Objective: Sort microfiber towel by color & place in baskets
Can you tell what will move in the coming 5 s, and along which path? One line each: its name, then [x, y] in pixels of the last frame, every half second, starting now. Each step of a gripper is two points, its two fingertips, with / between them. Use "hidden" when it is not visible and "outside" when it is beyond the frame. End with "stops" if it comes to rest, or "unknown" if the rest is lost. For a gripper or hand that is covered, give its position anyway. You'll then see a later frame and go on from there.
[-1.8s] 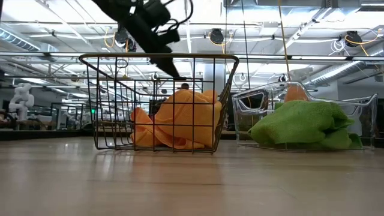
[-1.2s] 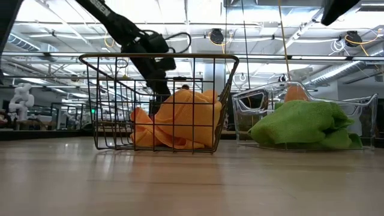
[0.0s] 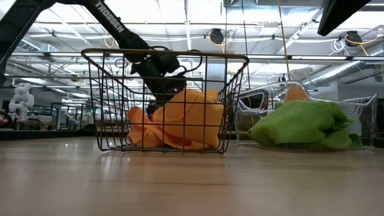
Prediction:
teal microfiber towel: hidden [186, 103] [205, 65] [225, 36] [226, 26] [219, 24] [210, 20] [292, 14] hidden hidden hidden
dark wire basket: [164, 101] [164, 101] [164, 101] [164, 101] [164, 101] [164, 101] [164, 101] [164, 101] [164, 101] [167, 102] [175, 104]
robot's left gripper: [181, 120]/[181, 120] [185, 86]/[185, 86] [197, 38]/[197, 38] outside outside outside outside outside [159, 15]/outside [172, 66]/[168, 75] [173, 73]/[172, 83]
robot's right gripper: [320, 36]/[320, 36] [296, 24]/[296, 24] [252, 11]/[252, 11] outside/[249, 2] outside outside outside outside outside outside outside

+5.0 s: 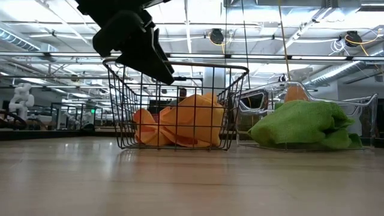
robot's left gripper: [173, 73]/[172, 83] [178, 67]/[178, 75] [182, 64]/[183, 70] [183, 65]/[183, 69] [182, 65]/[181, 68] [186, 60]/[185, 63] [192, 53]/[193, 55] [213, 21]/[215, 20] outside outside [226, 14]/[226, 12]
robot's right gripper: outside outside outside outside outside outside outside outside outside [315, 0]/[315, 0] [295, 31]/[295, 31]

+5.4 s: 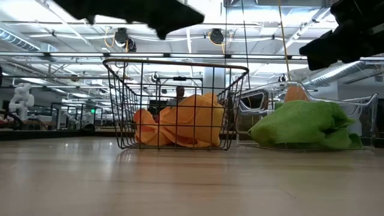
robot's left gripper: [206, 19]/[206, 18] [186, 39]/[186, 38] [183, 50]/[183, 49] [158, 53]/[158, 52] [132, 50]/[132, 49] [115, 52]/[114, 51] [109, 57]/[108, 56] [103, 53]/[102, 52] [98, 47]/[96, 46] [98, 50]/[97, 49] [101, 55]/[100, 54]
robot's right gripper: [299, 49]/[299, 49] [307, 73]/[307, 73] [312, 77]/[312, 77] [323, 69]/[323, 69] [336, 45]/[336, 45] [330, 46]/[330, 46] [329, 47]/[329, 47] [318, 46]/[318, 46] [316, 48]/[316, 48] [309, 50]/[309, 50] [309, 50]/[309, 50]

